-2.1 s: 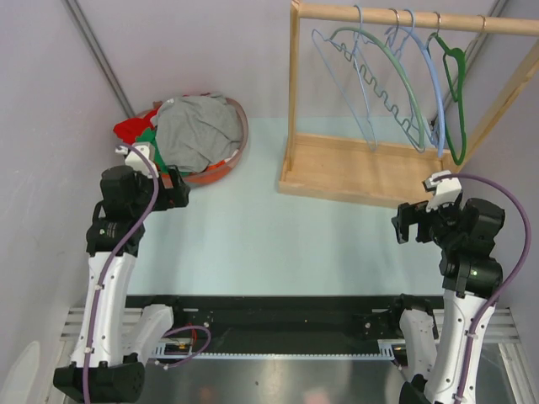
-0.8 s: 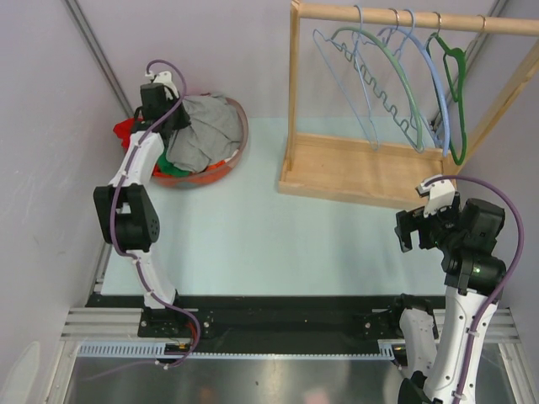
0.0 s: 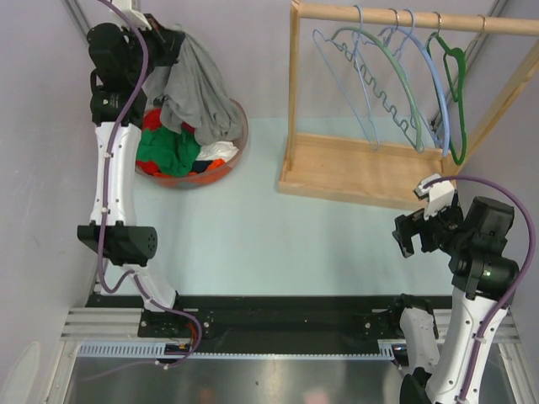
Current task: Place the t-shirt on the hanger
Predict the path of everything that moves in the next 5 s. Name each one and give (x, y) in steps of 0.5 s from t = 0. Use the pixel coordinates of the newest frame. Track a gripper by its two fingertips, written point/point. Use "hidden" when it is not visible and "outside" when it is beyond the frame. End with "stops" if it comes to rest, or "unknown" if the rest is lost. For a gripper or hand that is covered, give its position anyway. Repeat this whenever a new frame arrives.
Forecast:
grey t-shirt: (195, 91) (212, 96) (230, 129) (248, 170) (269, 214) (279, 229) (284, 232) (286, 233) (285, 234) (284, 235) (284, 239)
robot's left gripper: (183, 33)/(183, 33) (202, 12)/(202, 12) (209, 23)/(209, 23) (207, 90)/(207, 90) (273, 163)/(278, 168) (230, 177)/(248, 192) (232, 209)/(243, 234) (238, 205)/(249, 225) (255, 202)/(266, 225) (283, 197)/(283, 197) (280, 194)/(280, 194)
robot's right gripper: (394, 232)/(427, 215) (394, 234)/(427, 211) (389, 231)/(419, 206) (386, 230)/(413, 203) (367, 249)/(382, 220) (347, 265)/(356, 238) (304, 239)/(313, 217) (295, 213)/(295, 213) (310, 210)/(310, 210) (307, 215)/(307, 215) (308, 227)/(314, 203)

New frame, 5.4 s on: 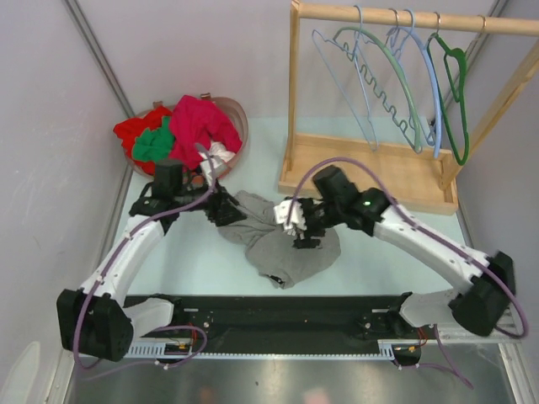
grey t-shirt: (283, 242) (284, 241) (285, 241) (283, 224) (283, 213) (282, 205) (280, 181) (283, 131) (298, 241) (298, 250) (300, 254)
robot's left gripper: (239, 203)/(247, 215) (201, 202)/(218, 211) (201, 205)/(217, 212) (214, 208)/(229, 221) (243, 197)/(255, 215) (264, 209)/(272, 226) (246, 160)/(246, 160) (204, 67)/(204, 67) (224, 216)/(224, 216) (222, 261)/(222, 261) (222, 258)/(222, 258)
robot's right gripper: (293, 246)/(287, 220) (251, 254)/(241, 236) (270, 262)/(270, 261) (284, 149)/(284, 149) (282, 157)/(282, 157) (285, 149)/(285, 149) (318, 102)/(318, 102) (353, 30)/(353, 30) (317, 223)/(317, 223) (317, 290)/(313, 256) (303, 275)/(298, 251)

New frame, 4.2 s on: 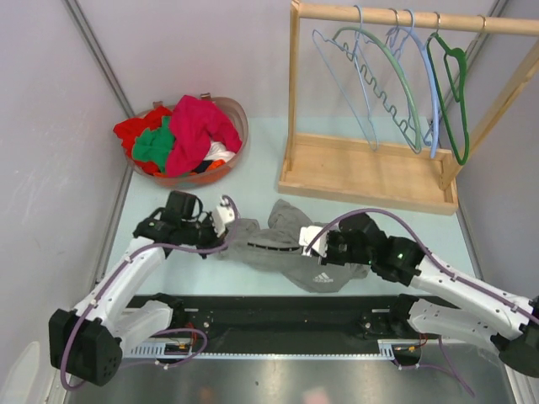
robot's left gripper: (226, 247)/(226, 247) (221, 260)/(221, 260) (221, 258)/(221, 258) (226, 239)/(226, 239) (238, 253)/(238, 253) (235, 259)/(237, 267) (235, 221)/(247, 248) (235, 211)/(248, 239) (239, 203)/(252, 230) stops
robot's right gripper: (315, 248)/(315, 248) (321, 278)/(319, 246) (302, 276)/(298, 257) (322, 222)/(322, 222) (350, 253)/(350, 253) (352, 282)/(352, 256) (341, 251)/(351, 213) (413, 148)/(463, 130) (371, 112)/(403, 96) (346, 104)/(369, 93) (345, 103)/(356, 97)

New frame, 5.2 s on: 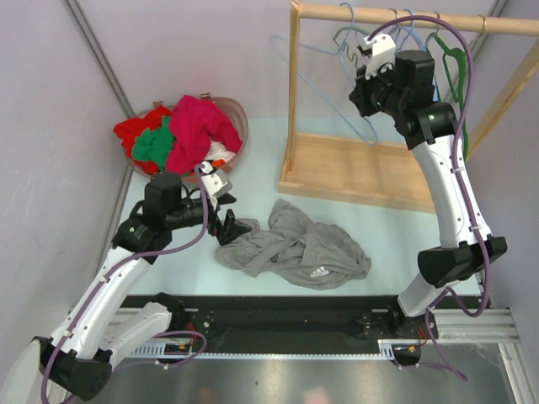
light blue wire hanger: (334, 76) (347, 67) (359, 143) (351, 207) (337, 242) (336, 259) (334, 260) (321, 248) (312, 244) (298, 238) (286, 234)
robot's left gripper: (236, 200)/(251, 226) (237, 199)/(252, 225) (238, 199)/(253, 224) (237, 235)/(244, 260) (243, 252)/(240, 277) (249, 264)/(247, 272) (248, 263)/(248, 263) (248, 255)/(248, 255) (246, 248)/(246, 248) (247, 242)/(247, 242) (247, 235)/(247, 235)
robot's right gripper: (351, 96)/(351, 96) (361, 81)/(361, 81) (381, 153)/(381, 153) (381, 222)/(381, 222) (365, 240)/(365, 240) (365, 256)/(365, 256) (364, 255)/(364, 255) (353, 240)/(353, 240) (349, 237)/(349, 237) (335, 231)/(335, 231) (320, 232)/(320, 232)

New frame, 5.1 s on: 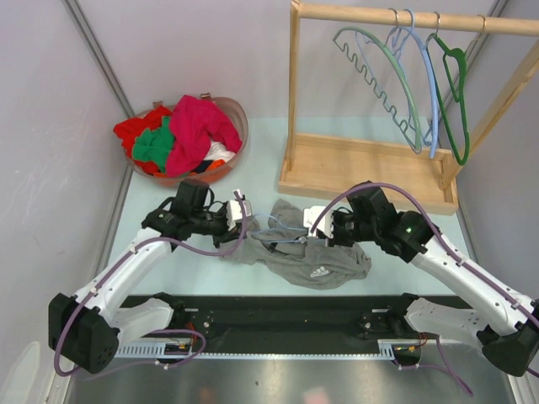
grey t-shirt: (300, 250) (298, 251) (294, 252) (292, 251) (290, 251) (293, 252) (292, 253) (288, 252) (289, 251) stops
light blue wire hanger: (285, 234) (274, 236) (262, 238) (257, 234) (256, 236) (257, 256) (255, 257) (253, 238) (256, 234) (262, 235) (272, 230)
robot's left gripper: (247, 236)/(247, 236) (250, 232)/(250, 232) (241, 218)/(244, 235) (233, 224)/(234, 247) (244, 234)/(244, 234) (241, 250)/(241, 251) (238, 249)/(238, 249) (233, 239)/(233, 239) (239, 238)/(239, 239) (245, 236)/(245, 237) (260, 226)/(260, 226)
robot's right gripper: (320, 233)/(320, 233) (304, 236)/(304, 236) (289, 237)/(289, 237) (285, 230)/(285, 230) (286, 242)/(287, 226) (287, 234)/(298, 211) (291, 252)/(294, 245) (323, 227)/(323, 227) (333, 237)/(333, 237) (329, 235)/(329, 235) (300, 235)/(304, 215)

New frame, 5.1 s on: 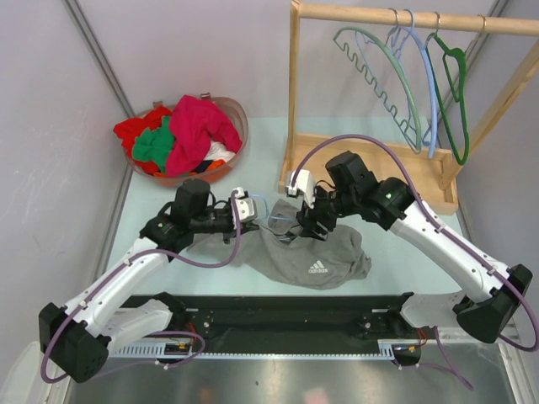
grey t-shirt: (292, 249) (292, 249) (292, 249) (298, 239) (317, 200) (365, 232) (378, 251) (375, 249) (376, 233) (380, 234) (403, 221)
light blue wire hanger: (274, 229) (275, 229) (277, 227) (297, 211) (330, 152) (385, 200) (417, 236) (420, 239) (431, 215) (449, 208) (499, 182)
robot's left gripper: (260, 226)/(260, 226) (261, 228)/(261, 228) (258, 227)/(258, 231) (242, 223)/(244, 232) (226, 158)/(243, 192) (228, 145)/(245, 182) (244, 155)/(257, 192) (262, 160)/(272, 195) (269, 166)/(277, 201) (271, 169)/(279, 203) (268, 181)/(275, 216)
robot's right gripper: (300, 234)/(304, 214) (284, 230)/(286, 213) (280, 223)/(280, 223) (304, 221)/(304, 221) (343, 130)/(343, 129) (398, 192)/(398, 192) (441, 241)/(441, 241) (430, 237)/(430, 237) (454, 216)/(454, 216) (459, 212)/(459, 212) (513, 177)/(513, 177)

